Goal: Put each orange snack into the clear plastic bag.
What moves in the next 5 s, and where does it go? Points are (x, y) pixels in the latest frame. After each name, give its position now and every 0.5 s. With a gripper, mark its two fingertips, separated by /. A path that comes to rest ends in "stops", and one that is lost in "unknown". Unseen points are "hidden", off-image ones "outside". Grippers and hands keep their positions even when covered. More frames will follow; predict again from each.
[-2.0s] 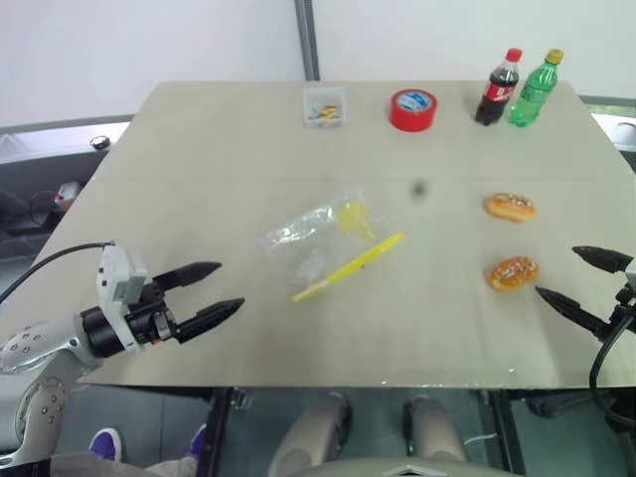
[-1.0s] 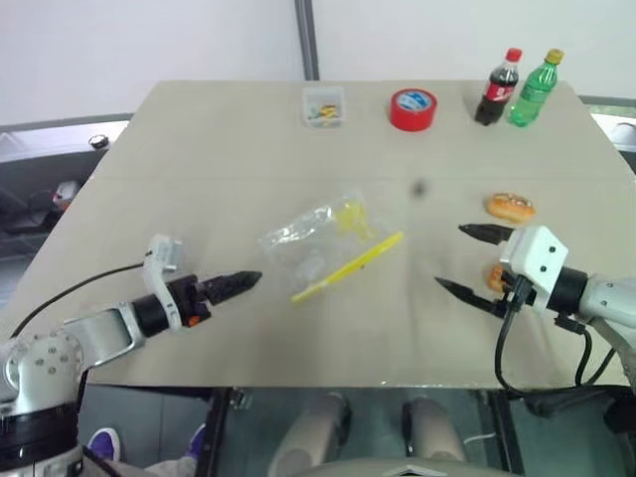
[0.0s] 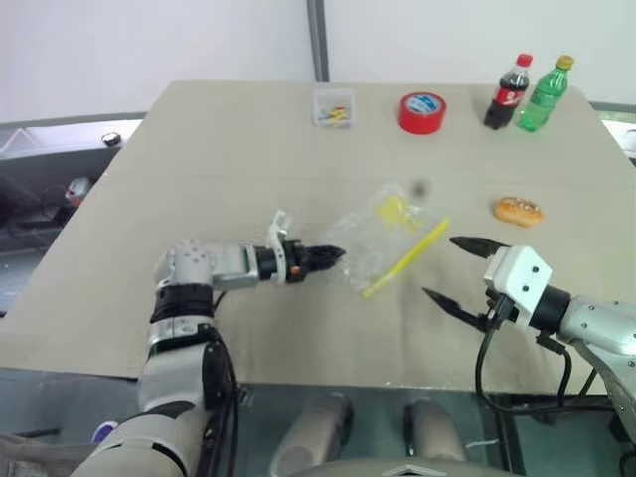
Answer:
clear plastic bag with yellow zipper: (383, 236) (396, 226) (381, 209) (362, 205) (360, 187) (357, 181) (349, 180) (344, 181) (345, 180) (347, 180) (353, 183)
dark orange sesame bun: (521, 275) (523, 276) (504, 267) (501, 265) (491, 263) stops
light orange sesame bun: (518, 211) (520, 213) (497, 205) (494, 204) (488, 201) stops
left gripper: (345, 251)/(340, 257) (365, 226)/(361, 231) (359, 202)/(355, 209) (345, 193)/(341, 200) (321, 211)/(319, 216) (310, 203)/(334, 218) (322, 184)/(351, 205) (342, 177)/(366, 196) (348, 174)/(370, 193) (366, 180)/(369, 184) (339, 194)/(342, 198)
right gripper: (449, 240)/(422, 288) (431, 234)/(407, 277) (420, 192)/(396, 236) (396, 197)/(393, 205) (396, 156)/(394, 163) (392, 152)/(389, 159) (380, 158)/(378, 163) (374, 161)/(372, 166) (374, 161)/(372, 166) (376, 161)/(374, 166) (382, 178)/(380, 183)

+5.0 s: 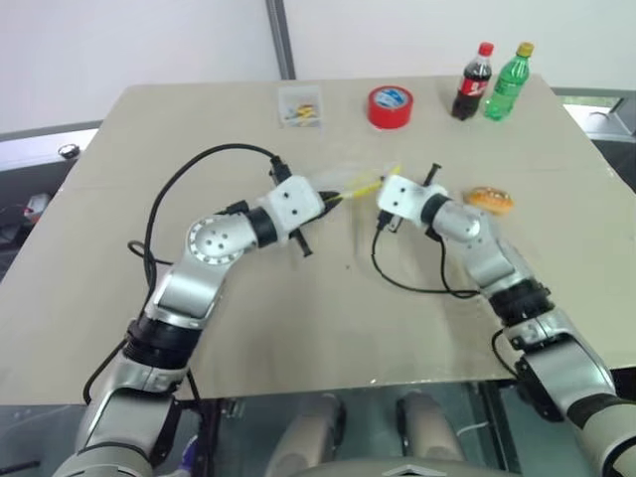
clear plastic bag with yellow zipper: (353, 183) (356, 190) (344, 198) (346, 199) (340, 202) (341, 203) (342, 200) (345, 190) (346, 183) (343, 187) (354, 197)
left gripper: (339, 194)/(342, 198) (335, 197)/(337, 202) (313, 185)/(331, 224) (314, 213)/(345, 246) (316, 207)/(348, 232) (307, 221)/(326, 236) (311, 223)/(319, 230) (310, 215)/(313, 219) (310, 201)/(313, 205) (320, 200)/(323, 205) (322, 221)/(325, 226)
right gripper: (382, 178)/(380, 183) (399, 168)/(384, 198) (394, 179)/(392, 185) (395, 173)/(392, 178) (380, 183)/(378, 187) (385, 182)/(383, 186) (387, 181)/(384, 186) (403, 164)/(392, 183) (400, 188)/(384, 201) (350, 194)/(345, 198) (374, 201)/(371, 205)

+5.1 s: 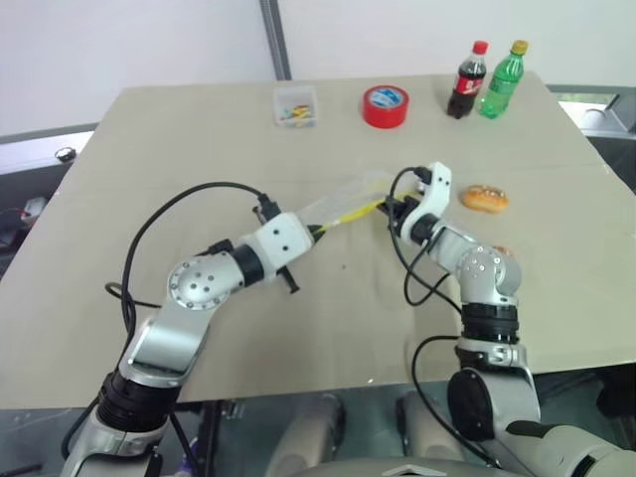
clear plastic bag with yellow zipper: (357, 199) (352, 195) (348, 200) (344, 207) (340, 205) (338, 197) (344, 182) (344, 185) (342, 186) (340, 187) (343, 196)
dark orange sesame bun: (491, 260) (491, 260) (493, 261) (495, 262) (492, 261) (495, 262) (499, 265) (496, 264) (471, 261) (453, 261) (431, 239)
light orange sesame bun: (484, 199) (484, 199) (487, 200) (490, 201) (485, 199) (489, 200) stops
left gripper: (322, 226)/(325, 231) (310, 219)/(313, 224) (314, 225)/(317, 230) (319, 233)/(322, 239) (318, 228)/(321, 233) (312, 214)/(315, 219) (311, 204)/(314, 209) (322, 203)/(325, 208) (320, 207)/(323, 212) (318, 210)/(321, 215) (319, 216)/(322, 222)
right gripper: (380, 203)/(377, 207) (370, 224)/(369, 227) (364, 211)/(366, 219) (365, 205)/(372, 220) (366, 195)/(361, 222) (392, 188)/(373, 225) (478, 194)/(439, 221) (518, 250)/(482, 244) (478, 244)/(449, 252) (448, 241)/(426, 262) (431, 225)/(413, 246)

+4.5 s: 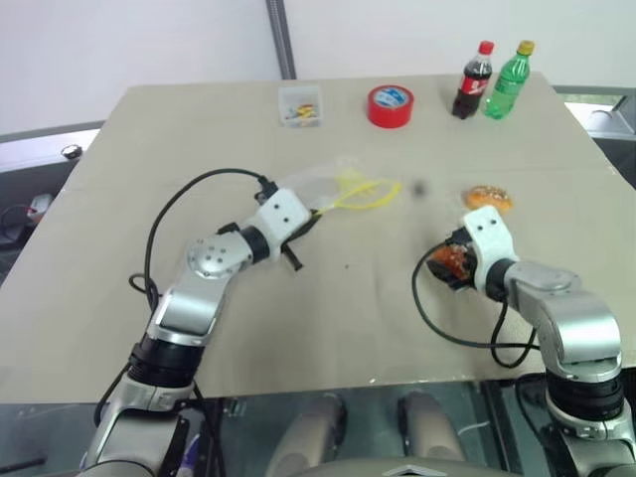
clear plastic bag with yellow zipper: (340, 187) (343, 196) (348, 205) (344, 204) (340, 203) (339, 203) (335, 203) (331, 206) (323, 214) (306, 217) (312, 209)
dark orange sesame bun: (453, 261) (431, 239) (400, 214) (386, 211) (371, 209) (363, 212) (359, 211) (357, 211) (350, 213) (330, 212) (335, 208)
light orange sesame bun: (488, 199) (492, 200) (498, 204) (497, 203) (496, 203) (491, 199) (487, 194) (433, 206) (355, 227) (330, 222) (329, 216)
left gripper: (318, 210)/(321, 215) (319, 216)/(322, 222) (322, 226)/(325, 231) (317, 220)/(320, 225) (312, 215)/(316, 220) (308, 214)/(312, 219) (306, 215)/(310, 220) (306, 221)/(309, 226) (311, 236)/(314, 242) (310, 242)/(313, 247) (300, 221)/(305, 226)
right gripper: (448, 241)/(426, 262) (431, 225)/(413, 246) (408, 209)/(392, 227) (400, 205)/(379, 226) (391, 201)/(366, 226) (430, 195)/(409, 218) (473, 189)/(457, 206) (440, 203)/(425, 217) (364, 225)/(349, 240) (347, 223)/(332, 244) (382, 209)/(361, 238)

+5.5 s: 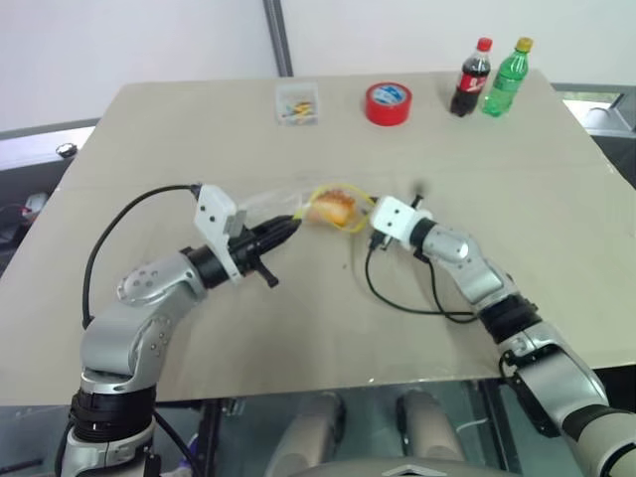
clear plastic bag with yellow zipper: (313, 208) (352, 200) (390, 196) (381, 208) (373, 220) (370, 225) stops
dark orange sesame bun: (337, 204) (376, 197) (412, 194) (406, 203) (400, 213) stops
light orange sesame bun: (330, 211) (352, 206) (373, 204) (367, 211) (362, 218) stops
left gripper: (296, 216)/(301, 221) (317, 205)/(321, 211) (338, 198)/(341, 204) (337, 212)/(339, 218) (335, 225)/(337, 231) stops
right gripper: (370, 198)/(370, 214) (406, 185)/(407, 191) (436, 177)/(436, 184) (397, 194)/(397, 205) (358, 210)/(358, 225) (341, 220)/(341, 233) (340, 225)/(340, 232) (342, 221)/(341, 241) (344, 223)/(342, 241) (343, 222)/(341, 240) (340, 222)/(338, 236)

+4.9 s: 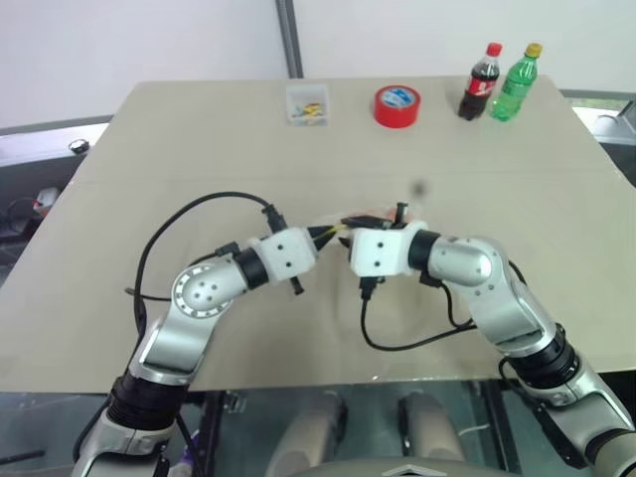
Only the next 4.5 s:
clear plastic bag with yellow zipper: (370, 225) (367, 225) (356, 225) (359, 225) (359, 228) (359, 231) (360, 224) (361, 215) (365, 202) (384, 189)
dark orange sesame bun: (397, 217) (394, 217) (380, 221) (379, 221) (379, 223) (378, 226) (380, 220) (383, 214) (391, 202) (410, 189)
light orange sesame bun: (360, 221) (356, 222) (343, 225) (342, 225) (341, 227) (341, 230) (342, 226) (345, 221) (349, 212) (368, 194)
left gripper: (334, 226)/(336, 232) (329, 221)/(332, 227) (312, 203)/(315, 208) (317, 199)/(320, 205) (317, 204)/(320, 209) (317, 209)/(320, 214) (317, 201)/(320, 206) (316, 192)/(319, 197) (318, 178)/(322, 184) (330, 180)/(334, 186)
right gripper: (340, 221)/(338, 237) (351, 225)/(350, 230) (390, 215)/(386, 226) (373, 196)/(360, 220) (368, 205)/(355, 228) (362, 215)/(350, 236) (380, 209)/(372, 224) (402, 202)/(398, 210) (427, 185)/(425, 189) (449, 176)/(447, 181)

